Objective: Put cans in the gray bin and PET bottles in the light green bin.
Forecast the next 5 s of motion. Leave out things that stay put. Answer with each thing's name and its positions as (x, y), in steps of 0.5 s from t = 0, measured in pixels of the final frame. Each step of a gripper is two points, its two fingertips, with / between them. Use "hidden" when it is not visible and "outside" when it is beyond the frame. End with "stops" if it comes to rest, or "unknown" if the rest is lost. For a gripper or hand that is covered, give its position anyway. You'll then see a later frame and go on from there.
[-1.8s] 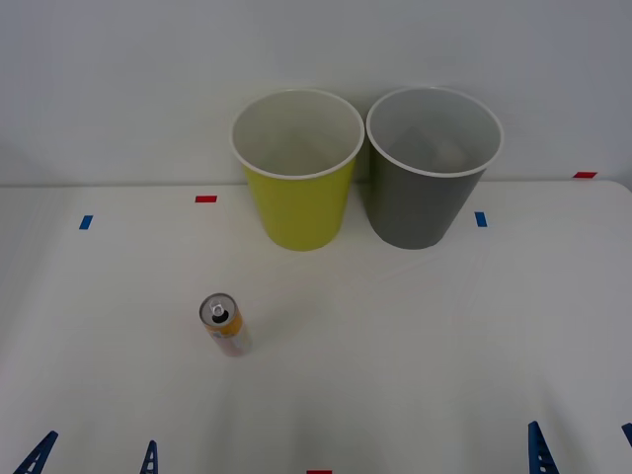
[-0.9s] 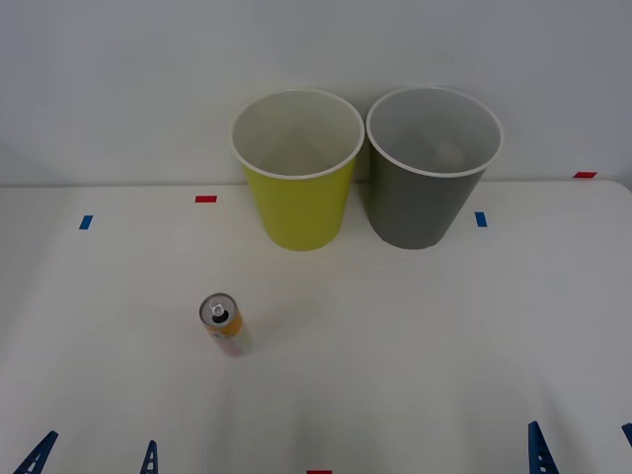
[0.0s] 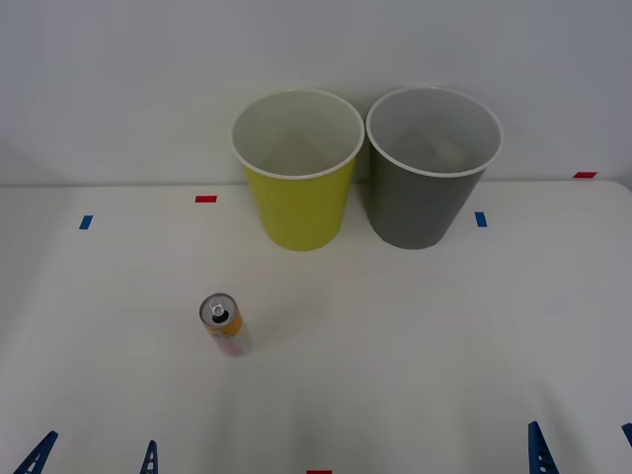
robot's left gripper: (148, 446)/(57, 437) (148, 446)/(57, 437) (148, 446)/(57, 437) (148, 446)/(57, 437) (148, 446)/(57, 437) (170, 465)/(88, 439) (193, 444)/(129, 397) (217, 418)/(161, 367) (230, 398)/(180, 348) (227, 365)/(177, 322) (248, 350)/(200, 309)

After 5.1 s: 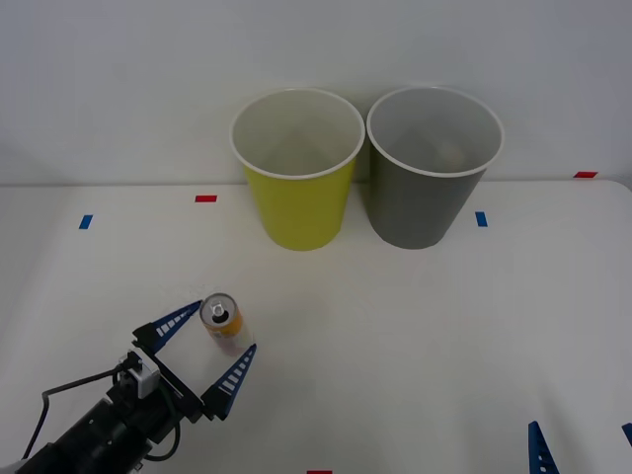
orange and white drink can: (225, 324) (225, 324) (227, 326) (231, 328) (237, 323) (234, 297) (224, 259) (207, 189) (204, 140) (216, 78) (263, 43)
robot's left gripper: (251, 348)/(202, 307) (263, 330)/(215, 290) (253, 318)/(231, 300) (242, 310)/(241, 309) (258, 312)/(257, 311) (258, 285)/(256, 284) (243, 244)/(241, 243) (222, 158)/(220, 157) (224, 105)/(222, 104) (239, 45)/(236, 44) (282, 6)/(280, 5)

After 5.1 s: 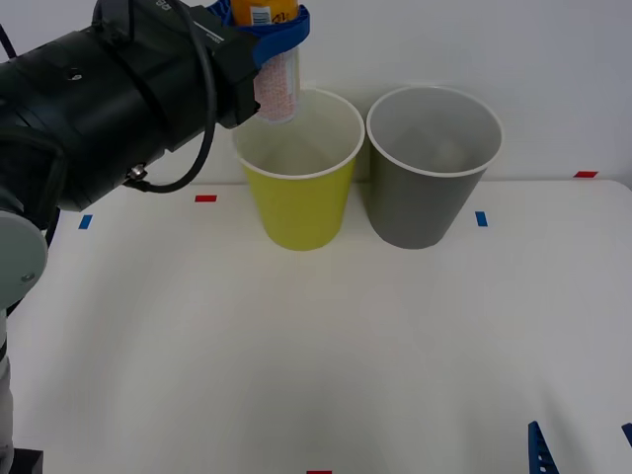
orange and white drink can: (270, 39) (327, 16) (383, 5) (417, 10) (436, 16) (441, 25) (444, 31) (433, 98) hidden hidden hidden
robot's left gripper: (290, 6)/(288, 4) outside outside outside outside outside outside (492, 7)/outside (506, 12)/outside (506, 8)/outside outside

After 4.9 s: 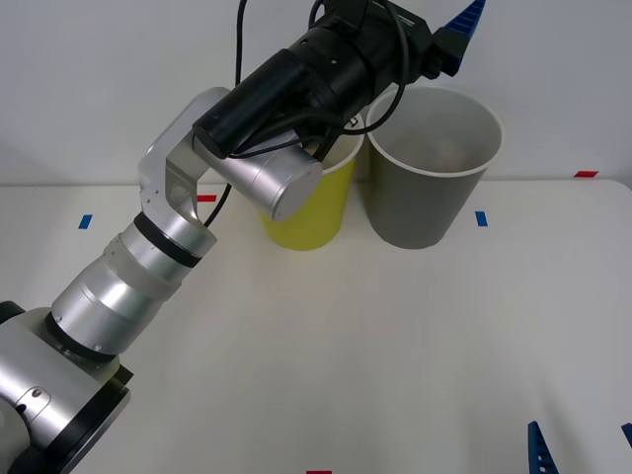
robot's left gripper: outside (415, 12)/outside (313, 51)/(229, 11) (234, 98)/(146, 68) (172, 152)/(83, 128) (131, 199)/(36, 179) (124, 287)/(32, 272) (126, 374)/(37, 363) (111, 424)/(16, 416) (113, 439)/(18, 433) (112, 439)/(18, 433)

